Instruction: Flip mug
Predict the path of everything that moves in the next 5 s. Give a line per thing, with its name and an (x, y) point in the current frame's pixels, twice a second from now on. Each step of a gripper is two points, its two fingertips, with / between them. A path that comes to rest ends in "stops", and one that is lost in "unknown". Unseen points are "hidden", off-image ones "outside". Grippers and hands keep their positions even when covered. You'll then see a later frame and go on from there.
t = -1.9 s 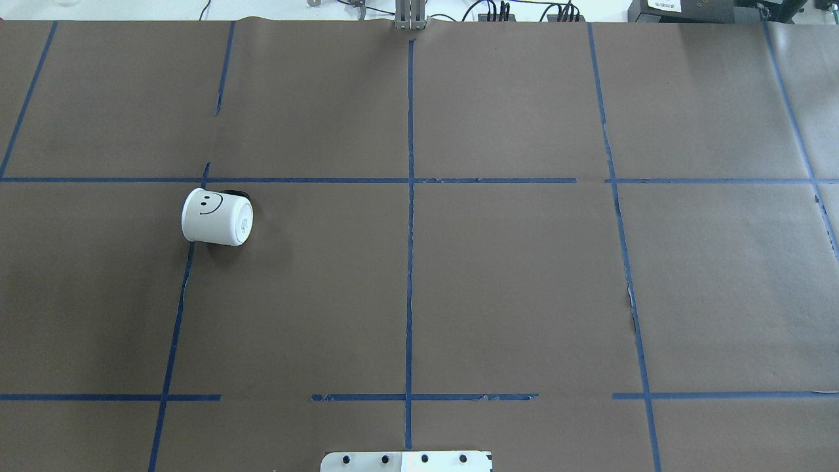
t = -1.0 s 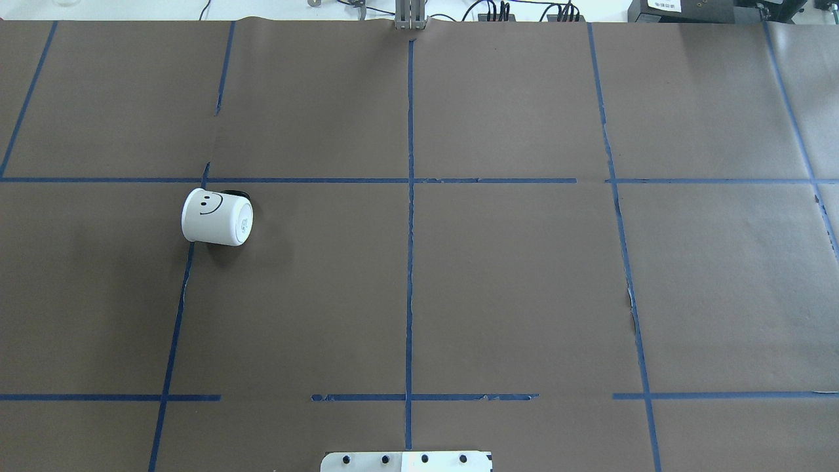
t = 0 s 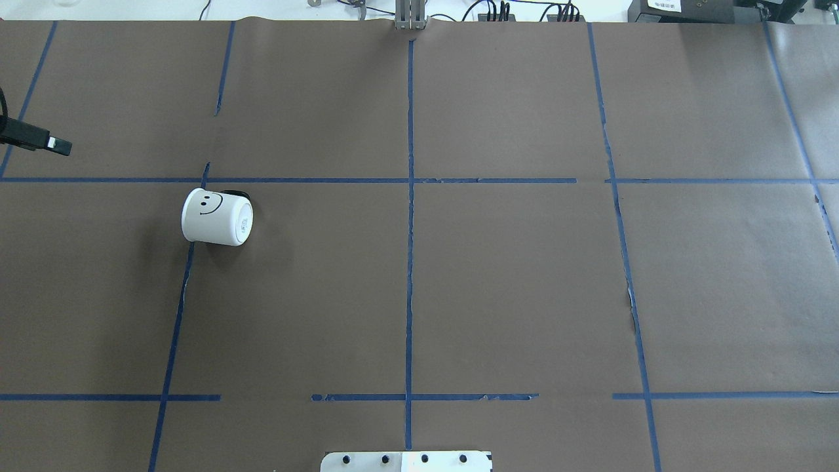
white smiley mug: (218, 216) (218, 216) (218, 216) (218, 216) (218, 216) (221, 217) (223, 216) (236, 212) (258, 208) (298, 194) (346, 186)
robot's left gripper: (38, 145)/(70, 150) (96, 182)/(122, 177) (148, 194)/(171, 180) (182, 204)/(205, 189) (201, 211)/(223, 197) (215, 209)/(229, 200) (226, 205)/(231, 200) (238, 198)/(239, 196) (261, 194)/(263, 193) (305, 174)/(307, 173) (361, 165)/(364, 163)

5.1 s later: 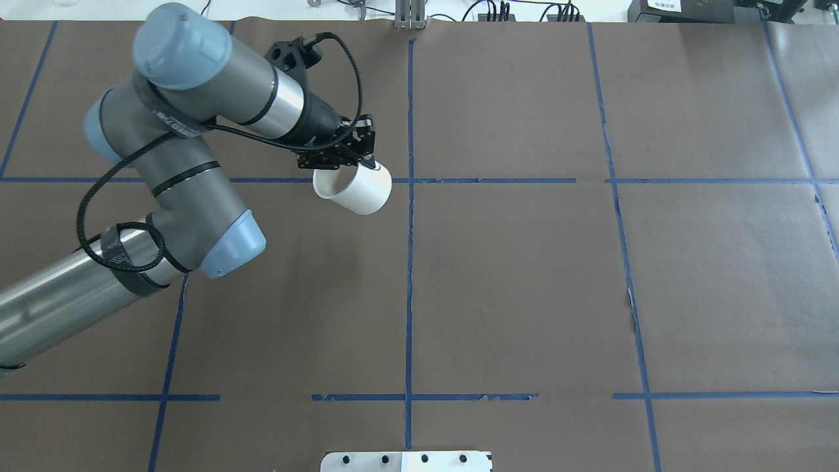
white smiley mug: (353, 185) (398, 196) (409, 210) (405, 222) (401, 230) stops
robot's left gripper: (371, 165)/(374, 164) (423, 182)/(427, 182) (436, 202)/(440, 202) (428, 220)/(432, 221) (424, 229)/(429, 229) (409, 222)/(458, 230) (366, 174)/(421, 185) (249, 99)/(301, 118) (140, 77)/(188, 100) (10, 96)/(61, 118) outside

